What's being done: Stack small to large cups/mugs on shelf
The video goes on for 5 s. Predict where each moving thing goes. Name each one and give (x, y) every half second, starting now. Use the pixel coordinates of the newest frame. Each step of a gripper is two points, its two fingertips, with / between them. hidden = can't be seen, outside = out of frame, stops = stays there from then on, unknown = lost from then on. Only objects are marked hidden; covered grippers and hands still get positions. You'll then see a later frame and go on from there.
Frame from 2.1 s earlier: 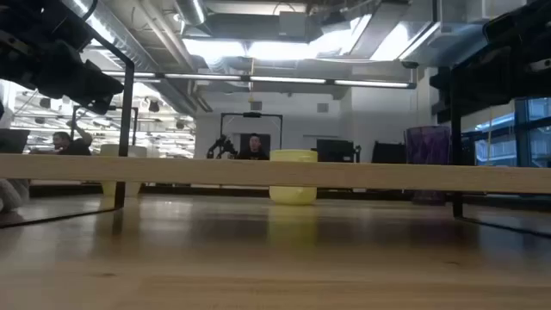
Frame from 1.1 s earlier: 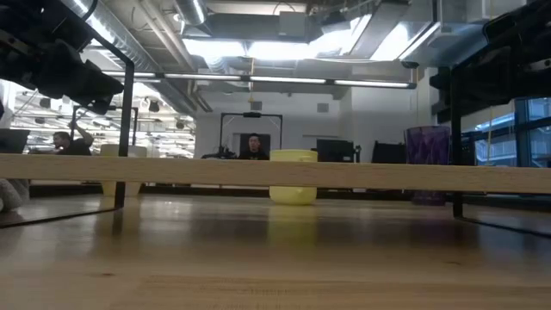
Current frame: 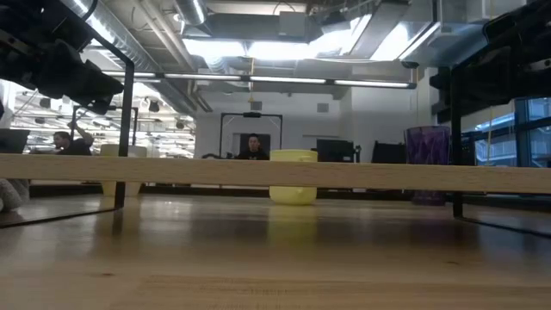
right gripper: (430, 81)/(434, 84) (430, 81)/(434, 84) (431, 71)/(435, 74) (441, 7)/(445, 10) outside outside outside outside outside (444, 45)/(449, 48) (441, 72)/(447, 74)

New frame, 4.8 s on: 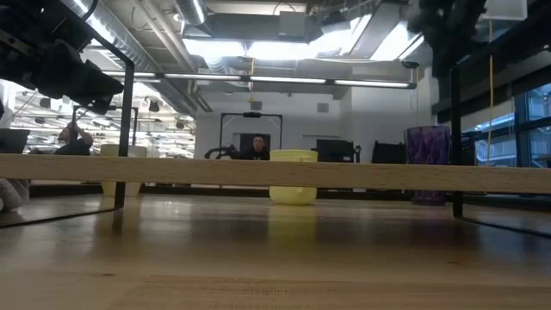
right gripper: (434, 76)/(439, 77) (449, 74)/(457, 75) (435, 108)/(457, 108) (440, 119)/(463, 119) (436, 119)/(461, 120) (435, 127)/(460, 127) (436, 135)/(458, 135) (437, 139)/(457, 139) (438, 140)/(457, 140) (438, 140)/(457, 140) (441, 140)/(452, 140)

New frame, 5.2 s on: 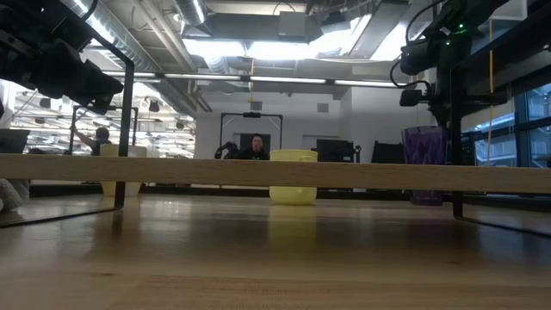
purple faceted tumbler: (425, 165) (407, 122) (402, 87) (409, 59) (432, 54) (457, 58) (473, 51) (480, 51) stops
right gripper: (443, 140)/(449, 140) (428, 98)/(433, 99) (424, 64)/(429, 65) (434, 33)/(440, 34) (461, 17)/(470, 19) (490, 14)/(500, 16) (505, 9)/(515, 11) (511, 10)/(523, 12) (506, 7)/(532, 9) (499, 4)/(541, 7) outside

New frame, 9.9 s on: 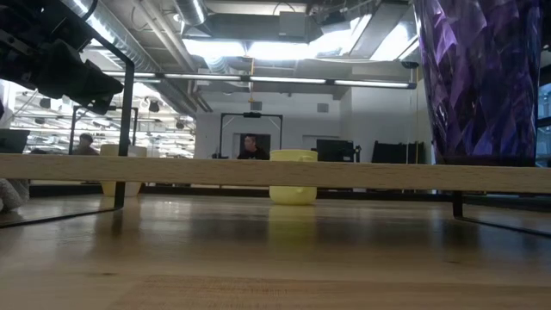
red mug with white handle: hidden hidden (337, 22) (345, 43) (358, 61) (368, 59) (372, 70) (375, 80) stops
right gripper: outside outside outside outside (336, 12)/(334, 19) (345, 10)/(343, 16) (348, 23)/(345, 30) (350, 36)/(348, 43) (360, 34)/(342, 46) (372, 13)/(353, 24) outside

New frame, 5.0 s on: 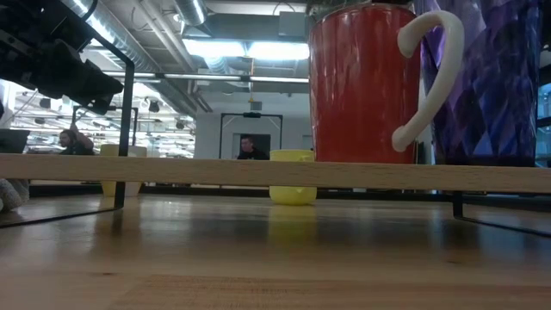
right gripper: outside outside outside outside outside outside outside outside outside (286, 15)/(336, 17) (293, 61)/(339, 63)

